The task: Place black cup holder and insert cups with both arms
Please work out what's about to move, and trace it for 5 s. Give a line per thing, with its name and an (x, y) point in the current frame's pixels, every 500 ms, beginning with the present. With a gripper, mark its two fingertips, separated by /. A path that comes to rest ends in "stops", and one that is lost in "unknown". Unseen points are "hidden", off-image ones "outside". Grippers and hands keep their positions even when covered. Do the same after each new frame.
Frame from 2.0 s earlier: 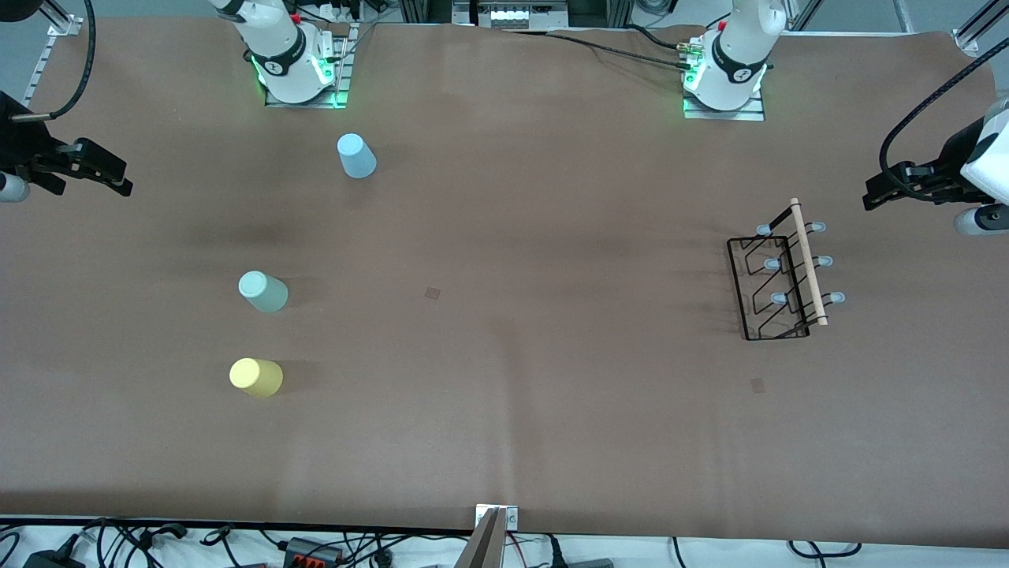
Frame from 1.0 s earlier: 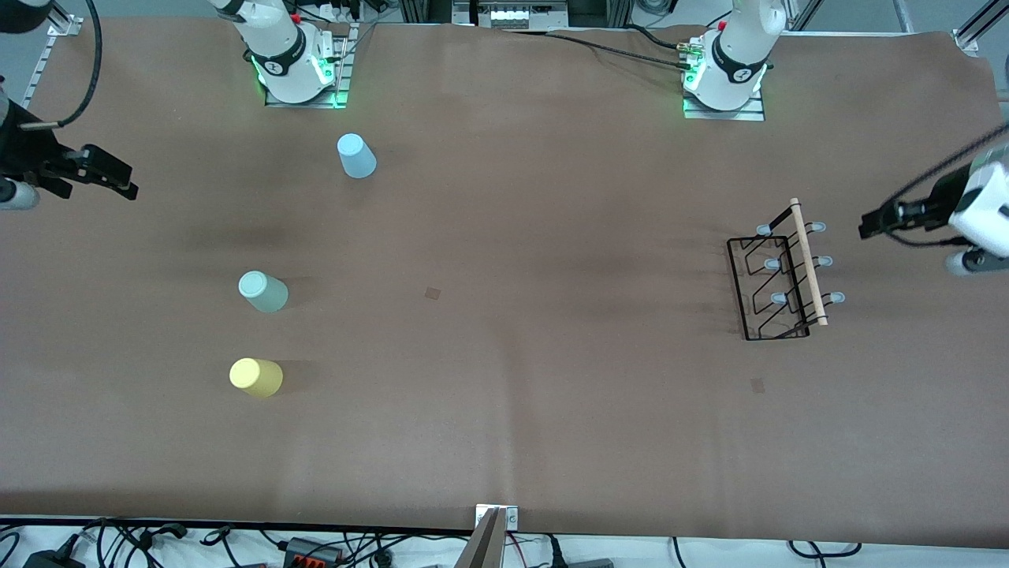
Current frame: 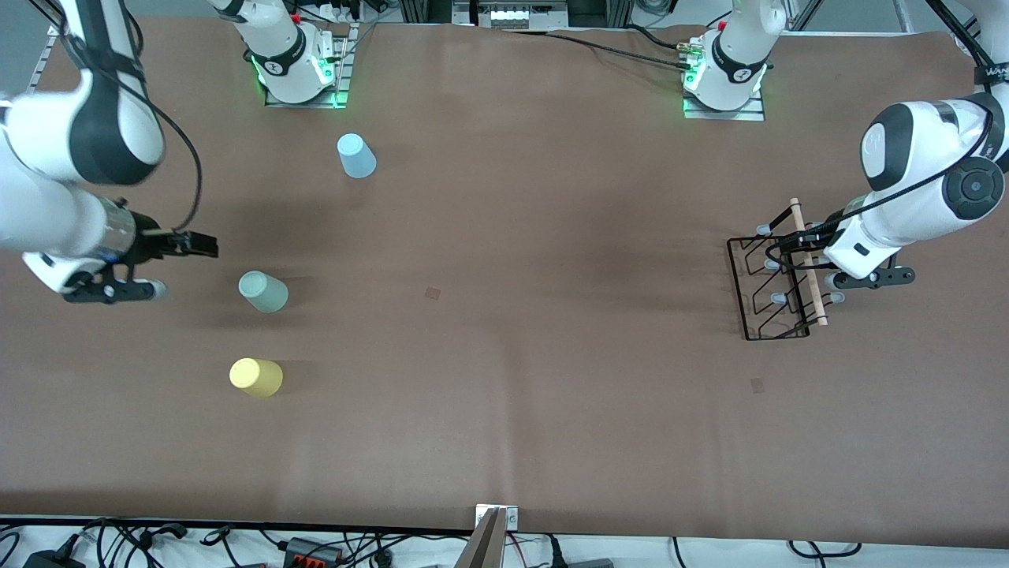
black wire cup holder with wooden handle: (780, 278) (780, 278) (780, 278) (776, 276) (748, 270) (665, 257) (559, 240) (525, 237) (501, 240) stops
pale green cup: (263, 290) (263, 290) (263, 290) (263, 290) (264, 291) (265, 292) (265, 292) (251, 295) (243, 295) (262, 290) (316, 260)
robot's left gripper: (782, 252)/(825, 248) (786, 249)/(809, 247) (787, 247)/(805, 245) (791, 247)/(799, 247) (771, 239)/(780, 239) (660, 221)/(668, 220) (557, 203)/(565, 202) (514, 190)/(523, 189) (491, 199)/(498, 199) (480, 204)/(489, 204) (490, 217)/(524, 215)
robot's right gripper: (164, 256)/(214, 254) (187, 278)/(233, 277) (214, 280)/(257, 278) (232, 288)/(273, 287) (237, 286)/(278, 285) (240, 286)/(279, 284) (245, 286)/(273, 284) (225, 288)/(256, 285) (218, 288)/(250, 285) (227, 287)/(260, 283) (271, 260)/(303, 253)

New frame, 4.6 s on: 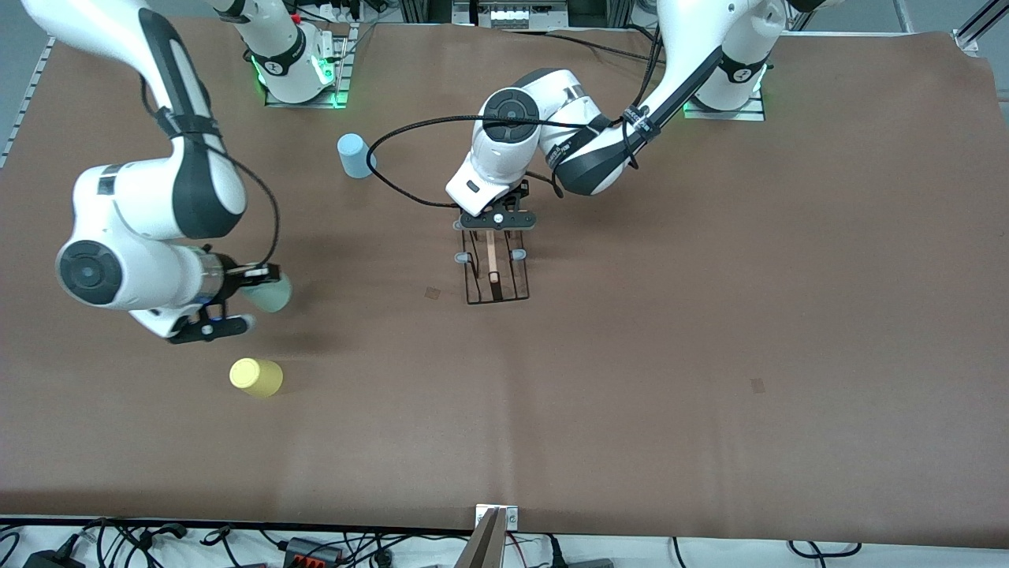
pale green cup: (266, 289) (330, 252) (394, 215) (446, 190) hidden hidden hidden (464, 205) stops
robot's left gripper: (479, 204)/(490, 204) (504, 224)/(541, 223) (585, 250)/(628, 251) (693, 259)/(740, 263) (788, 240)/(846, 240) (852, 223)/(915, 215) (840, 221)/(900, 215) (845, 221)/(905, 214) (857, 223)/(920, 213) stops
robot's right gripper: (240, 282)/(273, 277) (276, 255)/(307, 248) (364, 214)/(397, 205) (415, 181)/(447, 172) (432, 184)/(463, 176) (439, 188)/(469, 179) (442, 198)/(471, 191) (427, 194)/(472, 186) (335, 236)/(386, 238) (259, 332)/(306, 341) (221, 369)/(268, 370)

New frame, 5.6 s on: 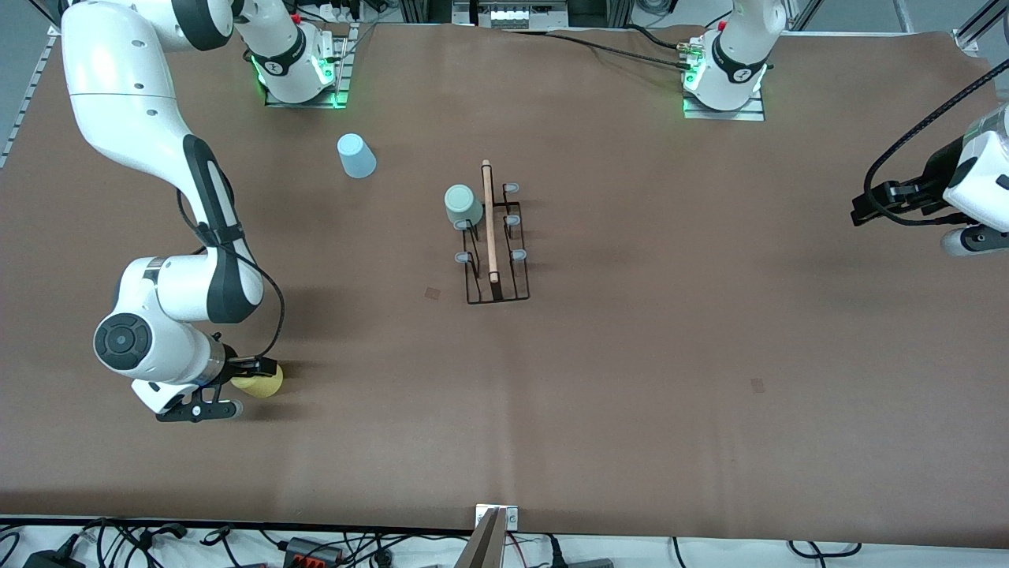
yellow cup: (257, 377) (256, 378) (260, 373) (300, 339) (387, 299) (457, 263) (461, 266) stops
robot's right gripper: (221, 375)/(267, 373) (225, 375)/(267, 373) (235, 376)/(265, 374) (270, 338)/(302, 332) (377, 291)/(412, 286) (434, 257)/(468, 253) (442, 258)/(474, 253) (443, 262)/(475, 258) (437, 262)/(478, 259) (415, 265)/(465, 267) (299, 291)/(351, 297)

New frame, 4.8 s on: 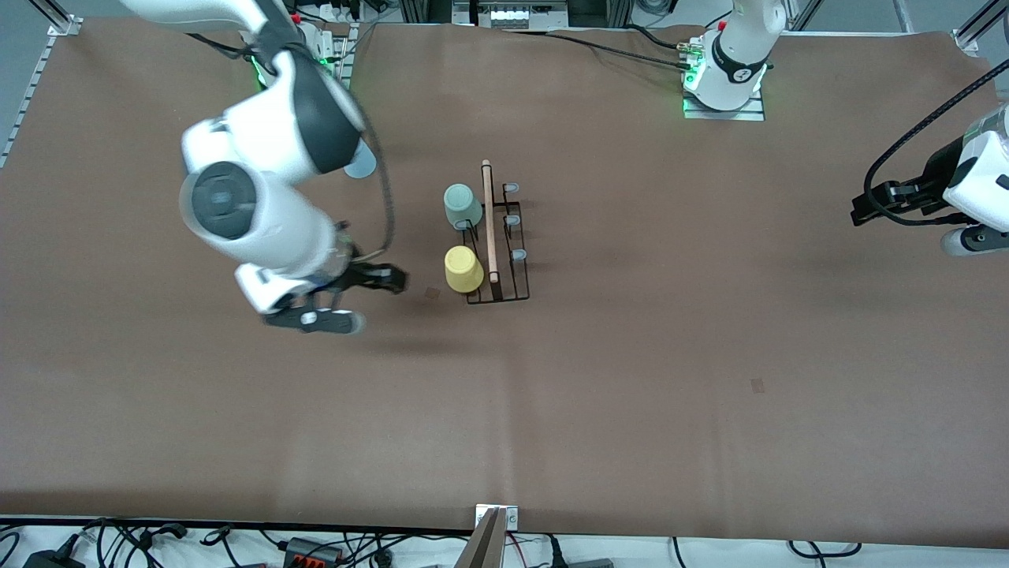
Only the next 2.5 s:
robot's right gripper: (345, 283)/(397, 289) (197, 300)/(249, 311) (60, 291)/(119, 299) (37, 258)/(100, 262) (59, 215)/(120, 219) (57, 206)/(118, 210)

